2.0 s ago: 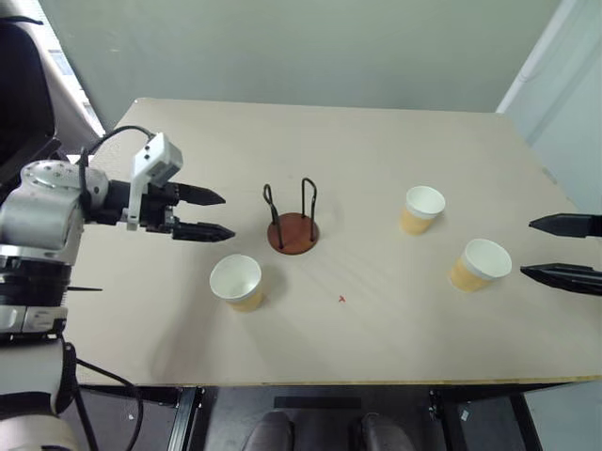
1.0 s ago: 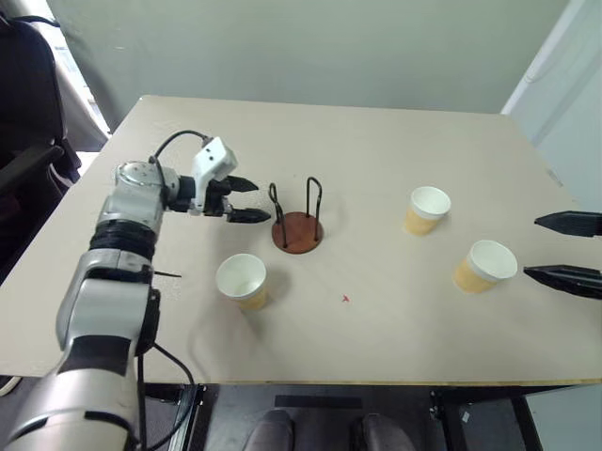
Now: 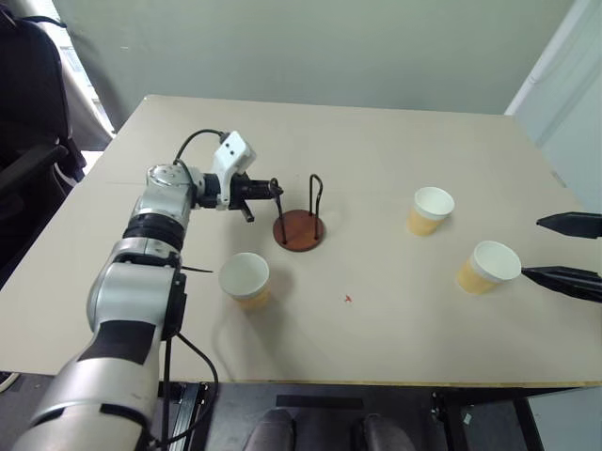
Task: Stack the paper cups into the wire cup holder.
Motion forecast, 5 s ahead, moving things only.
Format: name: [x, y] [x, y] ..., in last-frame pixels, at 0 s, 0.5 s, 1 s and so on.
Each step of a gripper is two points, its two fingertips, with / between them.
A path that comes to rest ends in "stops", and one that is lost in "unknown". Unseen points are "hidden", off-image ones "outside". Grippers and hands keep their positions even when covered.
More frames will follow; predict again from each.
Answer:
wire cup holder with wooden base: [299, 220] [316, 231] [334, 263] [342, 291] [349, 301] [349, 304] [349, 304] [348, 304] [344, 303] stops
yellow and white paper cup: [489, 267] [488, 267] [485, 266] [485, 266] [485, 266] [485, 266] [485, 266] [484, 265] [461, 227] [414, 205] [364, 250]
yellow and white paper cup: [431, 210] [430, 211] [427, 211] [427, 211] [427, 211] [427, 211] [427, 211] [425, 209] [420, 207] stops
yellow and white paper cup: [245, 281] [245, 281] [246, 281] [247, 281] [248, 282] [246, 282] [242, 283] [238, 284] [234, 284] stops
left gripper: [282, 190]/[283, 193] [301, 196]/[302, 199] [319, 225]/[320, 228] [330, 251]/[331, 255] [335, 264]/[336, 269] [326, 253]/[332, 282] [289, 223]/[295, 267] [241, 204]/[244, 253] [237, 203]/[238, 253] [234, 205]/[236, 256] [238, 216]/[239, 266]
right gripper: [536, 222]/[520, 270] [534, 223]/[519, 271] [529, 221]/[514, 271] [513, 221]/[500, 270] [510, 220]/[497, 269] [505, 230]/[493, 278] [493, 250]/[484, 294] [477, 264]/[472, 297] [472, 232]/[464, 248] [442, 211]/[432, 226] [386, 254]/[381, 268]

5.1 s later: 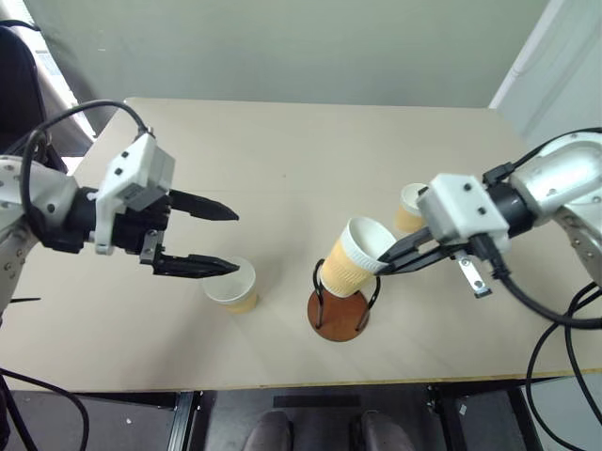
yellow and white paper cup: [357, 256] [351, 278] [350, 294] [350, 294] [352, 295] [349, 294] [347, 294] [348, 294] [351, 293] stops
yellow and white paper cup: [417, 207] [417, 207] [417, 207] [418, 207] [420, 208] [389, 201] [366, 222] [362, 259] [359, 274] [355, 287] [355, 287]
left gripper: [239, 218]/[240, 268] [239, 221]/[240, 271] [239, 220]/[240, 270] [239, 219]/[241, 269] [238, 218]/[241, 269] [235, 221]/[238, 271] [235, 224]/[237, 274] [235, 228]/[238, 277] [231, 227]/[235, 274] [220, 218]/[227, 261] [238, 239]/[235, 277]
right gripper: [378, 259]/[374, 273] [371, 251]/[376, 272] [404, 186]/[408, 227] [420, 192]/[420, 225] [418, 206]/[416, 227] [405, 201]/[397, 220] [387, 224]/[380, 244] [375, 266]/[375, 281] [370, 272]/[380, 296] [374, 230]/[403, 289] [431, 197]/[441, 260]

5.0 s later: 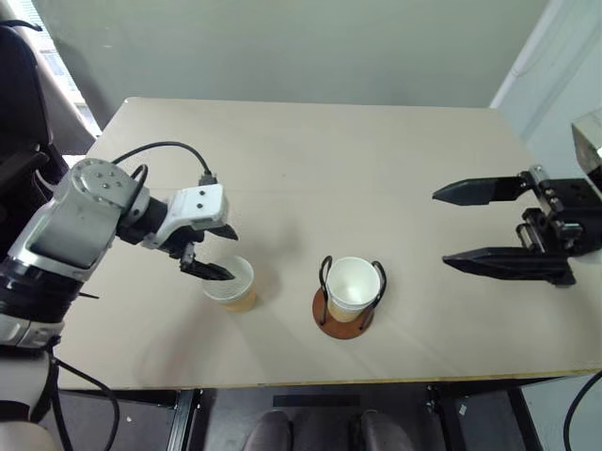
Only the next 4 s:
wire cup holder with wooden base: [348, 302] [348, 302] [351, 302] [356, 302] [360, 302] [361, 301] [360, 298] stops
yellow and white paper cup: [353, 293] [353, 293] [356, 293] [362, 293] stops
yellow and white paper cup: [355, 287] [355, 287] [358, 287] [364, 287] stops
yellow and white paper cup: [231, 284] [231, 284] [247, 249] [315, 230] [361, 251] [361, 263] [362, 264] [367, 270] [369, 277]
left gripper: [238, 239]/[235, 277] [240, 252]/[240, 272] [254, 222]/[257, 229] [326, 197]/[328, 206] [380, 217]/[379, 229] [383, 236]/[381, 246] [384, 239]/[381, 249] [397, 224]/[377, 253] [320, 199]/[302, 242]
right gripper: [432, 196]/[442, 258] [431, 205]/[435, 269] [432, 197]/[436, 265] [434, 193]/[437, 263] [444, 201]/[441, 269] [472, 226]/[464, 290] [514, 258]/[507, 323] [525, 258]/[519, 328] [525, 253]/[522, 315]

